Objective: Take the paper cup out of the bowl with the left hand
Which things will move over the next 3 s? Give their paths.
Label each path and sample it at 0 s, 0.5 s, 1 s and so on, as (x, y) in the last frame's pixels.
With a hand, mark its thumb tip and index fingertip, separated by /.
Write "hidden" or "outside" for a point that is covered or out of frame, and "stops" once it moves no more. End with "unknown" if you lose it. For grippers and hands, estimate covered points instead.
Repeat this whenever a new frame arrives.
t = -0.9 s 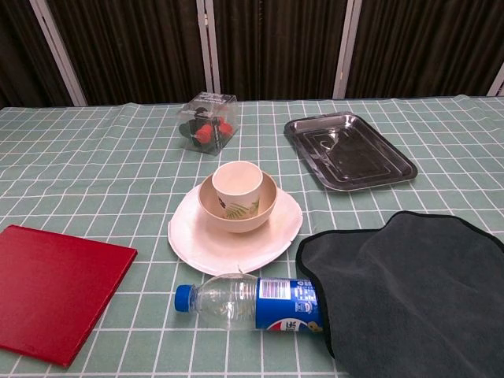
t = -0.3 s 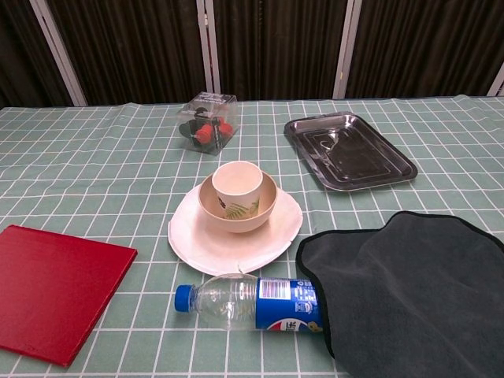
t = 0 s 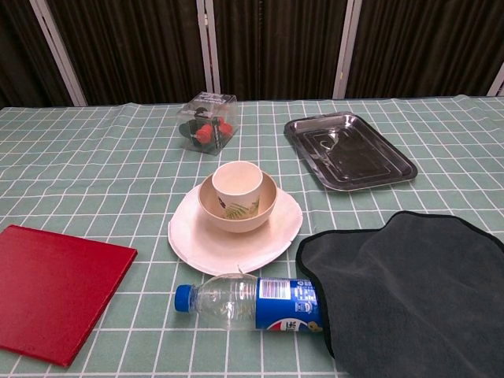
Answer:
white paper cup with leaf print: (238, 191) (238, 191) (238, 191) (237, 170) (193, 125) (93, 152) (65, 180)
left robot hand: outside (146, 174)/(160, 141) (198, 191)/(210, 163) (220, 192)/(226, 181) (179, 152)/(181, 146) (81, 175)/(81, 168) (51, 191)/(59, 181)

